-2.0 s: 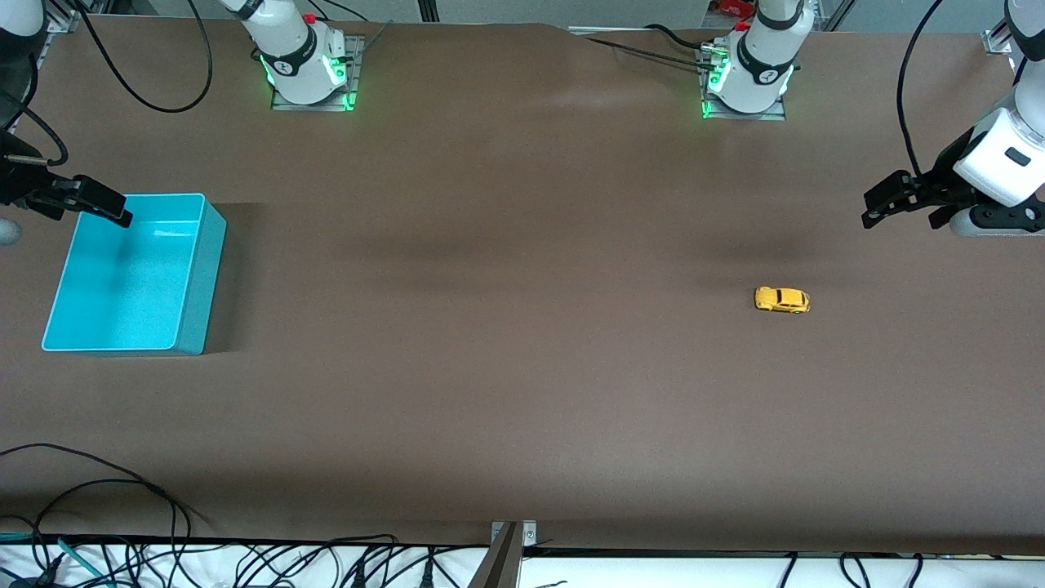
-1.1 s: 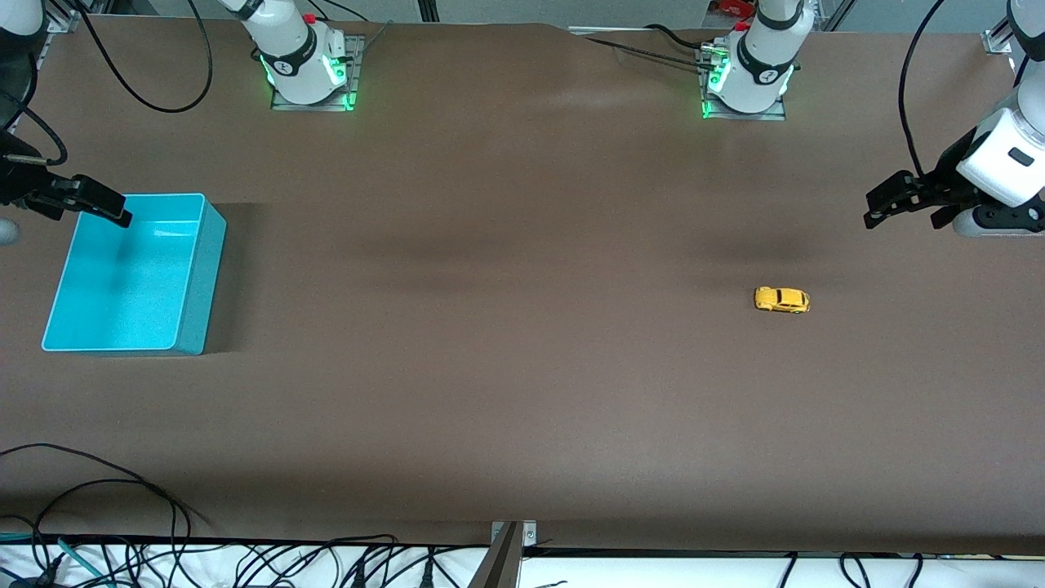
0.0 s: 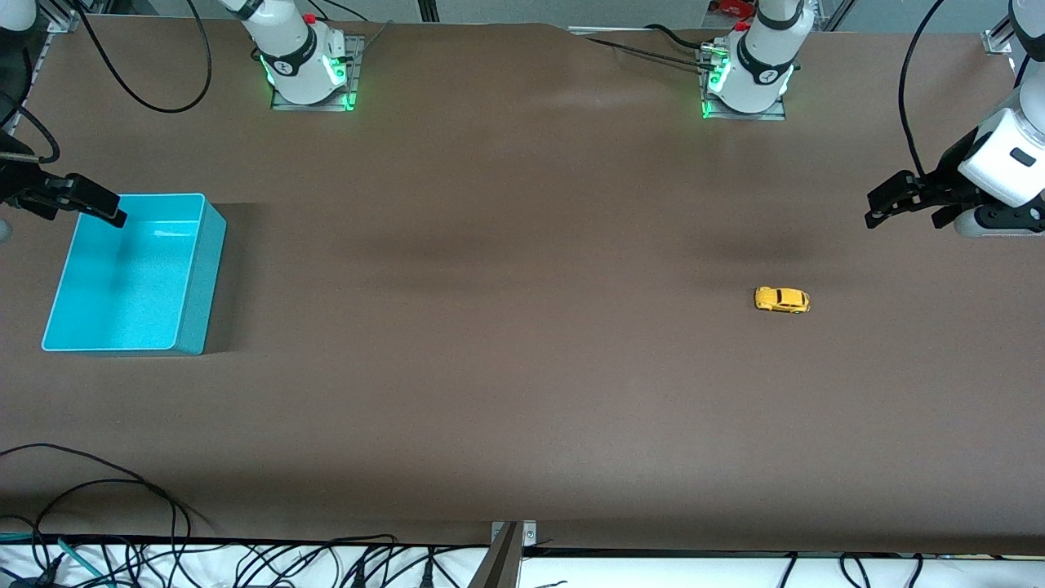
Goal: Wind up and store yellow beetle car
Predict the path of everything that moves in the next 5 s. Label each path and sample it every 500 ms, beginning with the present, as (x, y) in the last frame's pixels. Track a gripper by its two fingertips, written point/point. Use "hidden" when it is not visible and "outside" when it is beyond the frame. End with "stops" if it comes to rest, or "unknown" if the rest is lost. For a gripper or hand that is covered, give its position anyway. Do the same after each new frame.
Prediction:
robot's left gripper: (870, 224)/(929, 223) (869, 223)/(929, 222) (870, 223)/(929, 222) (868, 228)/(924, 218) (846, 266)/(884, 235) (825, 291)/(840, 247) (818, 315)/(818, 270) (819, 315)/(813, 272) (811, 320)/(803, 279) (794, 316)/(791, 276) (789, 313)/(787, 276)

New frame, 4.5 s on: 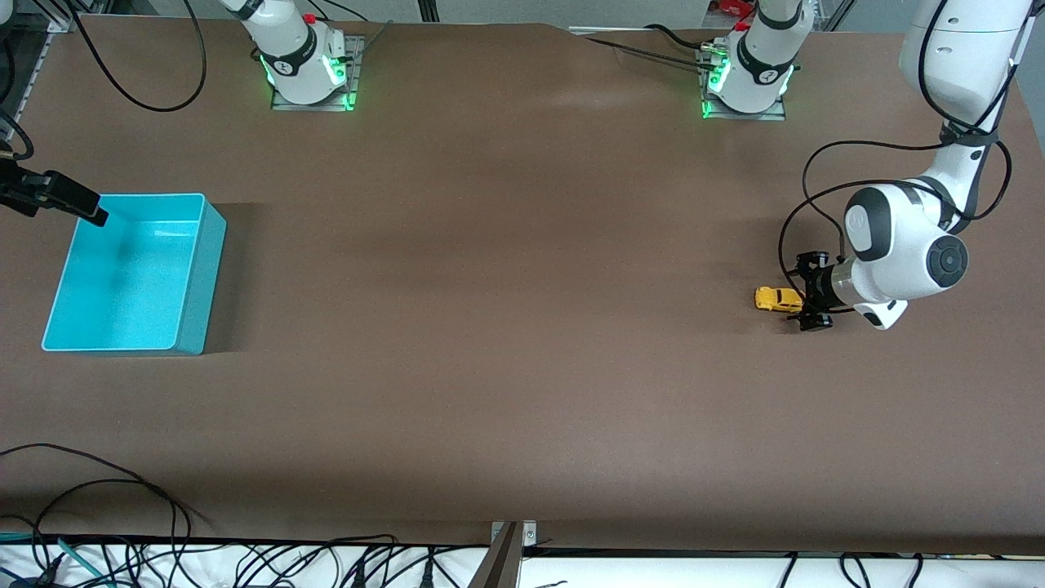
yellow beetle toy car: (782, 301) (781, 299) (779, 297) (767, 297) (753, 296) (747, 296) (778, 299) (800, 299) (805, 299) (771, 299) (642, 295)
robot's left gripper: (793, 315)/(790, 275) (788, 312)/(786, 277) (786, 305)/(785, 286) (746, 304)/(745, 285) (738, 304)/(737, 285) (750, 305)/(749, 286) (784, 307)/(782, 288) (806, 307)/(805, 288) (813, 308)/(811, 289) (812, 316)/(809, 282) (816, 320)/(813, 281)

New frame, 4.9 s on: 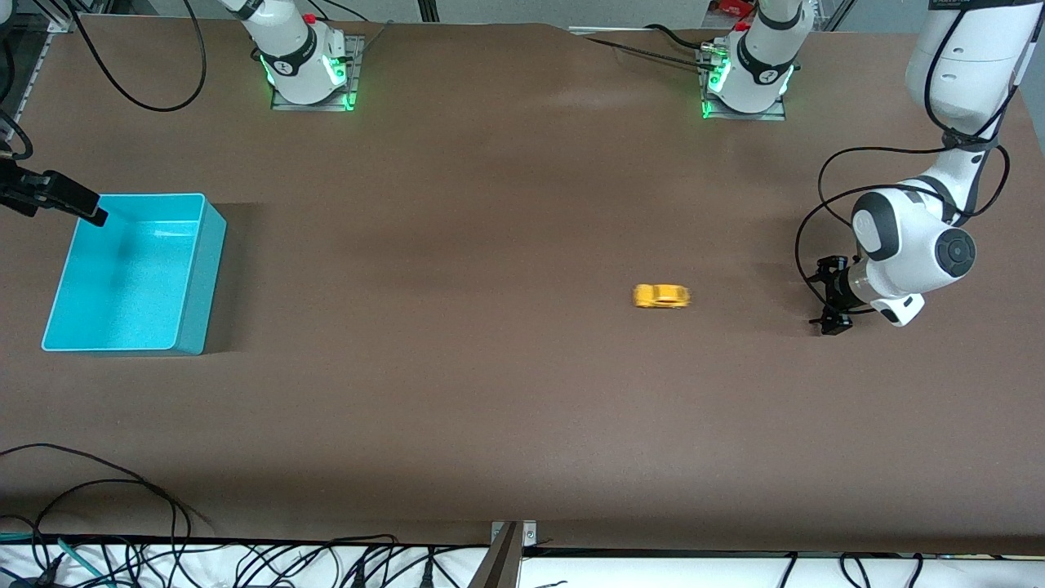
yellow beetle toy car: (661, 296) (528, 293) (394, 290) (260, 288) (248, 287) (248, 287) (248, 287) (248, 287) (248, 284) (237, 276) (220, 267)
robot's left gripper: (814, 319)/(811, 281) (828, 322)/(829, 281) (843, 338)/(862, 297) (850, 332)/(890, 307) (869, 301)/(923, 298) (869, 274)/(929, 276) (891, 259)/(953, 273) (892, 264)/(956, 265) (888, 258)/(951, 256) (895, 260)/(958, 257) (916, 248)/(980, 246)
robot's right gripper: (38, 211)/(100, 219) (38, 211)/(100, 219) (46, 211)/(108, 218) (53, 212)/(114, 221) (118, 233)/(161, 260) (183, 268)/(201, 310) (227, 279)/(228, 322) (247, 265)/(246, 305) (250, 268)/(249, 296) (249, 274)/(248, 294) (219, 260)/(222, 282)

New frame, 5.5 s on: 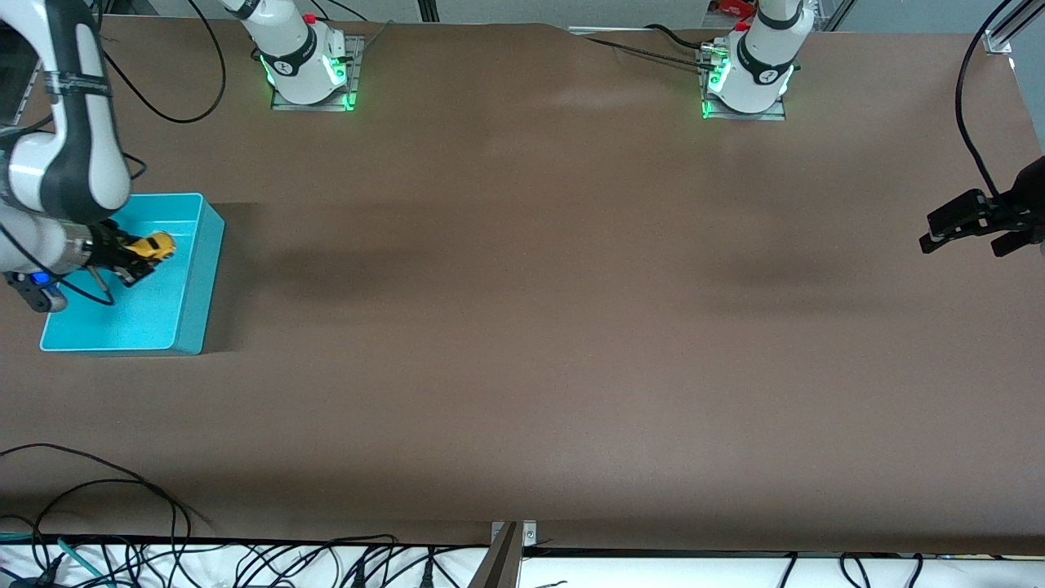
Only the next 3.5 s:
robot's left gripper: (923, 247)/(987, 249) (903, 253)/(966, 257) (887, 253)/(950, 258) (865, 251)/(929, 258) stops
robot's right gripper: (144, 244)/(158, 263) (124, 244)/(141, 259) (149, 256)/(165, 269) (125, 250)/(160, 275) (64, 242)/(105, 273) (38, 245)/(81, 273) (40, 227)/(97, 237) (48, 210)/(110, 217)

